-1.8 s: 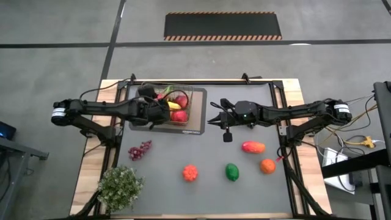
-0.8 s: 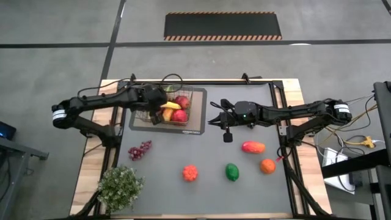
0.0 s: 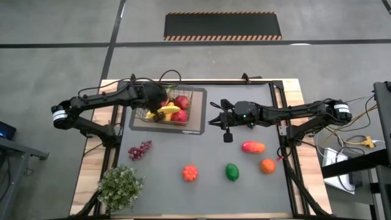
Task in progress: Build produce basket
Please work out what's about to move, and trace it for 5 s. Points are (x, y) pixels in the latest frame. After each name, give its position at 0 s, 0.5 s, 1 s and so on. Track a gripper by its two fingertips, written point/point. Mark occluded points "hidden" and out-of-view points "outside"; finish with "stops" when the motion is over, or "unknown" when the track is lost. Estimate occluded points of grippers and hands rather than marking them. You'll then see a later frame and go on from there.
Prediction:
yellow banana: (162, 111) (163, 111) (159, 114) (155, 116) stops
black grape bunch: (249, 121) (249, 121) (249, 121) (249, 121) (249, 121) (249, 121) (249, 121) (249, 121) (245, 121) (232, 116) (212, 107)
robot's left gripper: (159, 104)/(159, 104) (159, 109)/(159, 109) (157, 106)/(157, 106) (164, 103)/(164, 103) (183, 105)/(183, 106) (185, 108)/(185, 108) stops
robot's right gripper: (209, 123)/(209, 123) (209, 124)/(209, 124) (209, 124)/(209, 124) (209, 124)/(209, 124) (211, 117)/(211, 117) (225, 113)/(229, 110) (231, 117)/(239, 111) (232, 120)/(239, 114) (233, 116)/(234, 115) (227, 111)/(228, 110) (206, 96)/(206, 96)

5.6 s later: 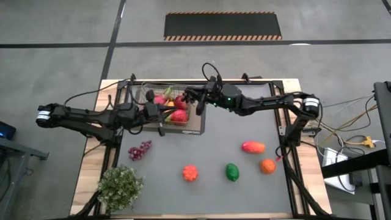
black grape bunch: (189, 97) (185, 100) (183, 103) stops
red-orange mango: (253, 147) (253, 147) (253, 147) (253, 147) (253, 147) (253, 147) (253, 147) (253, 147) (248, 146) (243, 145) (230, 126)
robot's right gripper: (189, 89)/(189, 88) (177, 90)/(177, 89) (176, 94)/(180, 88) (199, 112)/(201, 104) (219, 128)/(222, 120) (242, 149)/(246, 139) (255, 155)/(258, 144) (255, 152)/(257, 142) (254, 149)/(255, 146) (246, 147)/(247, 146) (234, 137)/(234, 135)

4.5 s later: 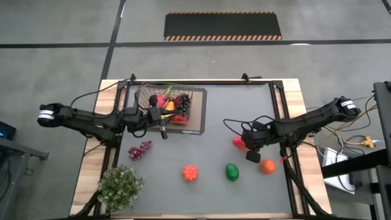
red-orange mango: (243, 145) (230, 126) (225, 116) (225, 113) (224, 111) (225, 109) (225, 107) (221, 109) (216, 113) (211, 118) (206, 123)
robot's left gripper: (179, 112)/(179, 112) (179, 112)/(179, 112) (179, 112)/(179, 112) (179, 112)/(179, 112) (179, 112)/(179, 112) (179, 112)/(179, 112) (179, 112)/(179, 112) (179, 112)/(179, 112) (179, 111)/(179, 111) (184, 115)/(184, 116) (193, 114)/(195, 123)
robot's right gripper: (246, 147)/(247, 146) (234, 137)/(234, 135) (232, 128)/(235, 119) (228, 119)/(227, 107) (223, 116)/(222, 105) (223, 114)/(222, 103) (223, 112)/(223, 105) (219, 112)/(220, 105) (211, 117)/(211, 110) (208, 122)/(207, 113) (205, 126)/(204, 118)

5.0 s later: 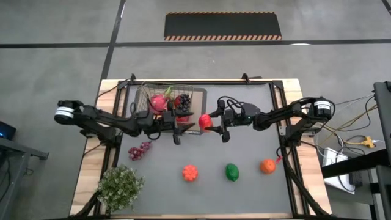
red-orange mango: (206, 123) (206, 123) (206, 123) (206, 123) (201, 119) (188, 109) (176, 100) (168, 95) (170, 97) (171, 99) (171, 101)
robot's left gripper: (193, 114)/(195, 123) (204, 114)/(207, 125) (205, 114)/(208, 124) (205, 115)/(207, 125) (205, 117)/(207, 123) (199, 111)/(201, 117) (169, 89)/(173, 93) (171, 88)/(176, 92) (172, 90)/(178, 94) (171, 89)/(179, 95) (169, 88)/(176, 94)
robot's right gripper: (205, 126)/(204, 118) (205, 126)/(204, 118) (205, 126)/(204, 118) (205, 126)/(204, 118) (205, 128)/(204, 115) (208, 125)/(207, 111) (212, 124)/(212, 110) (211, 126)/(211, 112) stops

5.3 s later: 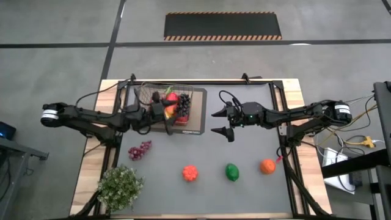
robot's left gripper: (180, 101)/(184, 111) (185, 109)/(188, 119) (186, 109)/(189, 120) (186, 110)/(189, 120) (186, 111)/(188, 121) (186, 111)/(188, 121) (186, 111)/(188, 121) (185, 110)/(188, 120) (185, 110)/(188, 120) (186, 113)/(188, 124) (188, 130)/(187, 141)
robot's right gripper: (211, 129)/(211, 116) (211, 133)/(211, 121) (215, 148)/(216, 135) (225, 152)/(229, 141) (228, 157)/(234, 148) (228, 164)/(237, 153) (230, 171)/(240, 160) (228, 172)/(240, 164) (228, 177)/(238, 168) (223, 168)/(229, 161) (211, 164)/(213, 154)

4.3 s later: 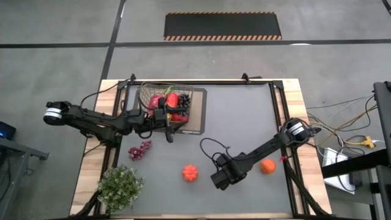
green lime: hidden hidden hidden (214, 146) (214, 147) (208, 135) (173, 110) (158, 107) (156, 108) (150, 111) (146, 111)
robot's left gripper: (185, 110)/(188, 120) (187, 126)/(187, 137) (192, 134)/(191, 146) (211, 136)/(212, 152) (218, 140)/(219, 153) (213, 132)/(217, 141) (169, 99)/(179, 104) (155, 102)/(164, 104) (152, 102)/(162, 105) (149, 101)/(163, 104) (166, 101)/(178, 108)
robot's right gripper: (228, 176)/(234, 170) (216, 159)/(220, 150) (214, 160)/(215, 149) (215, 152)/(216, 141) (215, 152)/(216, 141) (216, 151)/(218, 135) (224, 144)/(227, 128) stops

